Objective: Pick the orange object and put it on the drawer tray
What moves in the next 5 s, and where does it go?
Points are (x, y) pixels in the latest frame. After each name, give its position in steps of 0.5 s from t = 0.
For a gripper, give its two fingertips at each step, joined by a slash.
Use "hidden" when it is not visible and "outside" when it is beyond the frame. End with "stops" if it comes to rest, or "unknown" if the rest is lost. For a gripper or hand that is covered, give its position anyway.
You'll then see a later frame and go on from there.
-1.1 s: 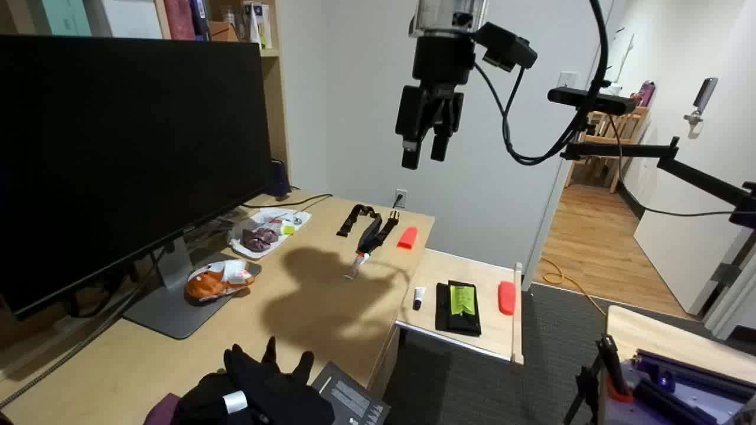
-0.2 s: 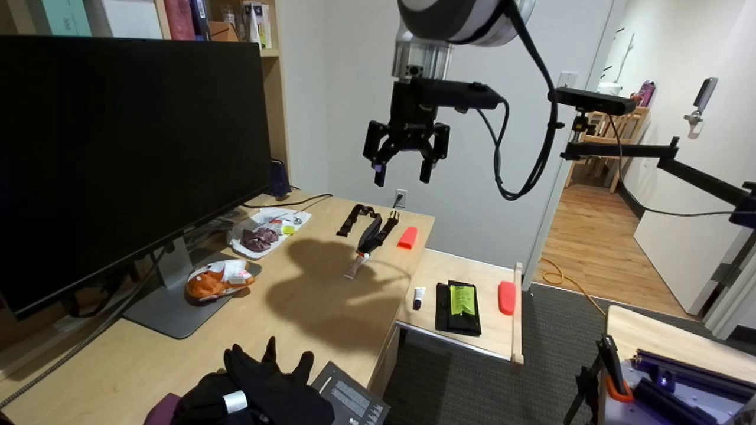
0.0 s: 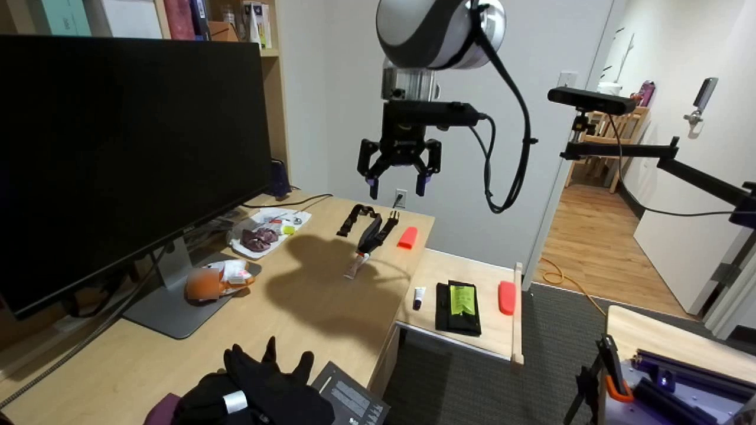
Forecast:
orange plastic case piece: (408, 237) (408, 237) (408, 237) (408, 237) (408, 237) (406, 237) (404, 237) (401, 236) (400, 233) (411, 233) (426, 242)
gripper: (419, 194)/(377, 197) (421, 206)/(382, 207) (440, 211)/(405, 208) (440, 212)/(404, 209) (432, 230)/(399, 227) (420, 234)/(392, 230) (415, 237)/(389, 232) (409, 240)/(388, 235) (405, 238)/(392, 234) (418, 237)/(405, 235) (434, 238)/(419, 236)

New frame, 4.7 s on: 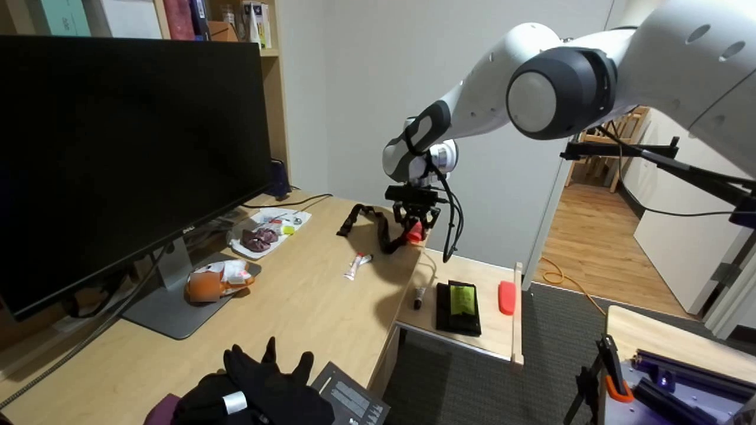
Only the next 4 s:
orange plastic case piece: (416, 233) (431, 246) (446, 260) (455, 270) stops
gripper: (424, 238)/(410, 235) (441, 242)/(426, 240) (464, 270)/(448, 270) (464, 277)/(448, 276) (462, 279)/(447, 277) (462, 274)/(437, 269) (460, 261)/(430, 256) (454, 221)/(423, 217) (438, 193)/(406, 195)

